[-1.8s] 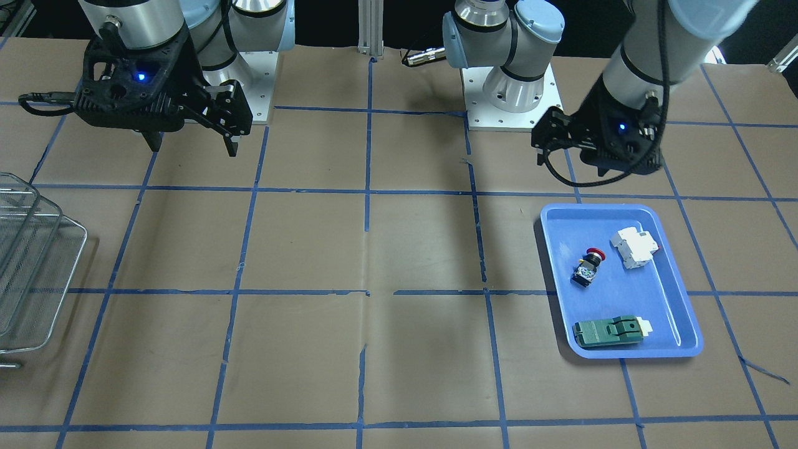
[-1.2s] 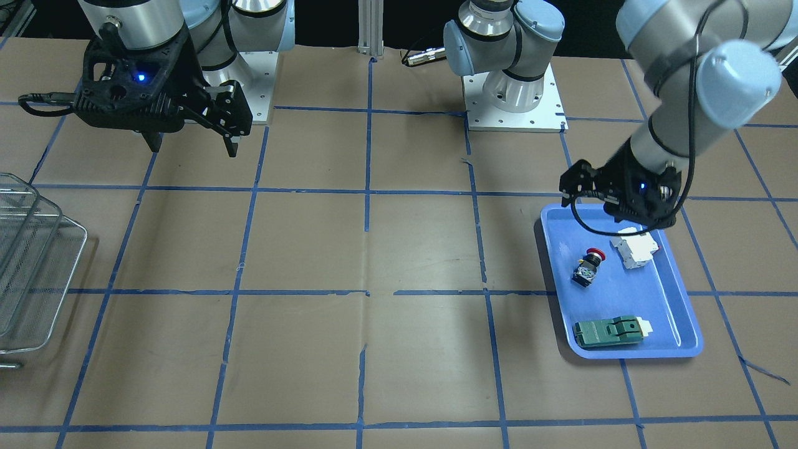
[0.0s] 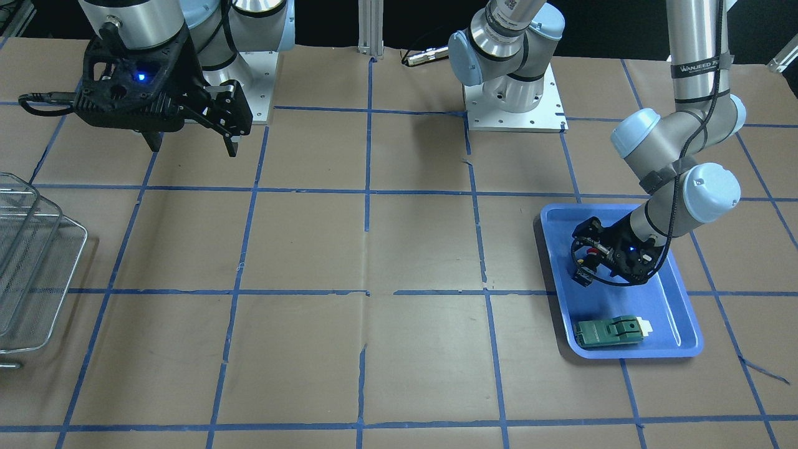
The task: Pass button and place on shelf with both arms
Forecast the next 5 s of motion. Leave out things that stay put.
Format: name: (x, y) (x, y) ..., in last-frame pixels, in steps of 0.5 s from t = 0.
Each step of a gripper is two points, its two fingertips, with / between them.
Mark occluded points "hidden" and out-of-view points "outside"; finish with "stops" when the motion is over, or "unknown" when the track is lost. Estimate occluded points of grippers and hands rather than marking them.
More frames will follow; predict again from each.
red-capped black push button: (589, 266) (589, 266) (553, 246) (497, 215) (441, 186) (385, 160) (347, 144) (333, 143) stops
robot's left gripper: (609, 271)/(575, 248) (596, 265)/(583, 257) (592, 257)/(578, 250) (531, 218)/(516, 211) (430, 173)/(416, 162) (367, 142)/(357, 128) (338, 132)/(333, 116) (324, 129)/(321, 113) stops
robot's right gripper: (230, 152)/(159, 147) (231, 152)/(160, 147) (231, 152)/(160, 147) (231, 152)/(160, 147) (220, 154)/(148, 148) (168, 166)/(102, 159) (205, 160)/(152, 159) (276, 154)/(232, 153) (303, 165)/(259, 164) (343, 157)/(293, 160) (358, 155)/(311, 160)

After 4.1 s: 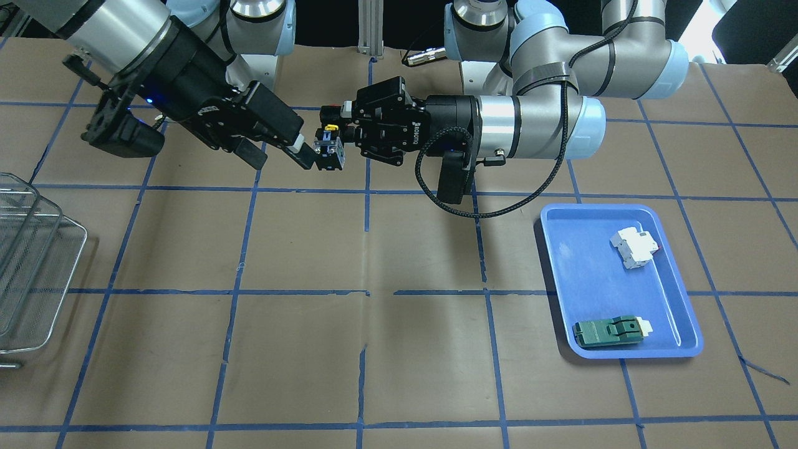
red-capped black push button: (330, 145) (330, 145) (330, 145) (322, 140) (312, 135) (211, 130) (81, 126) hidden hidden hidden hidden
robot's left gripper: (323, 132)/(320, 115) (323, 132)/(320, 115) (323, 132)/(320, 115) (324, 134)/(320, 114) (338, 146)/(329, 100) (416, 198)/(398, 166) (511, 219)/(471, 206) (575, 188)/(518, 185) (592, 167)/(531, 166) (589, 164)/(529, 161) (586, 163)/(527, 160)
robot's right gripper: (311, 163)/(265, 164) (351, 155)/(300, 160) (356, 156)/(314, 161) (349, 160)/(327, 163) (342, 163)/(323, 166) (248, 170)/(227, 171) (41, 160)/(15, 159) outside outside outside outside

